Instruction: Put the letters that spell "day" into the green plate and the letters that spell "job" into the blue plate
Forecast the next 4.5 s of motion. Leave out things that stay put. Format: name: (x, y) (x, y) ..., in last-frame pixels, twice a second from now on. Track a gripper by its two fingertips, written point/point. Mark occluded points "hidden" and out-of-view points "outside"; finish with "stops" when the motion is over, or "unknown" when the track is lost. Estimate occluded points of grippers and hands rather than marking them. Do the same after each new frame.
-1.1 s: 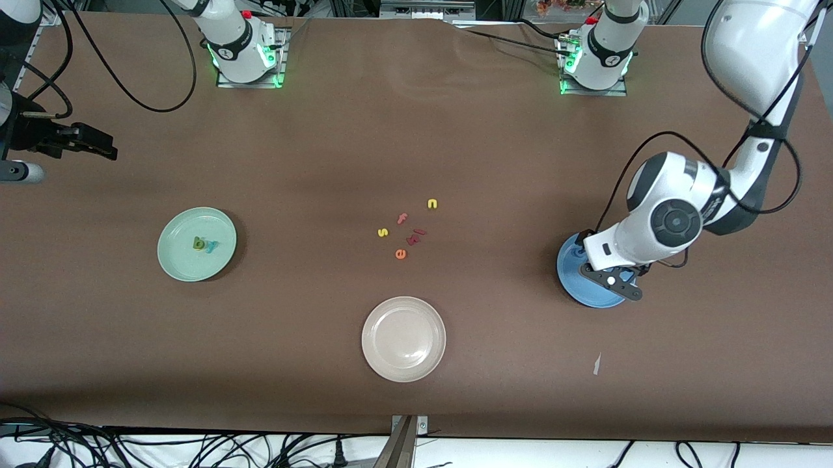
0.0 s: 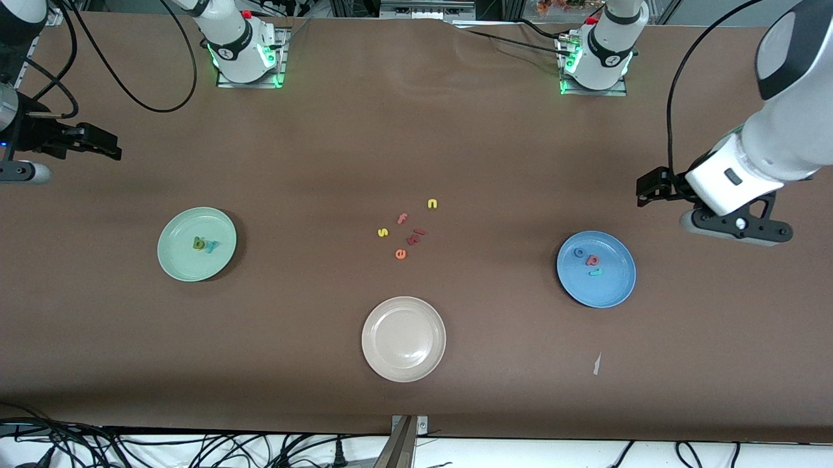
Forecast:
robot's left gripper: (641, 201)/(692, 210) (644, 193)/(696, 202) (646, 186)/(701, 194) (656, 156)/(710, 162) (648, 153)/(702, 159) stops
robot's right gripper: (68, 154)/(118, 155) (78, 156)/(128, 155) (79, 155)/(129, 154) (84, 155)/(135, 153) (85, 153)/(135, 152) (85, 153)/(135, 151) (84, 153)/(135, 151) (82, 153)/(133, 151) (75, 151)/(127, 150) (71, 155)/(124, 154)

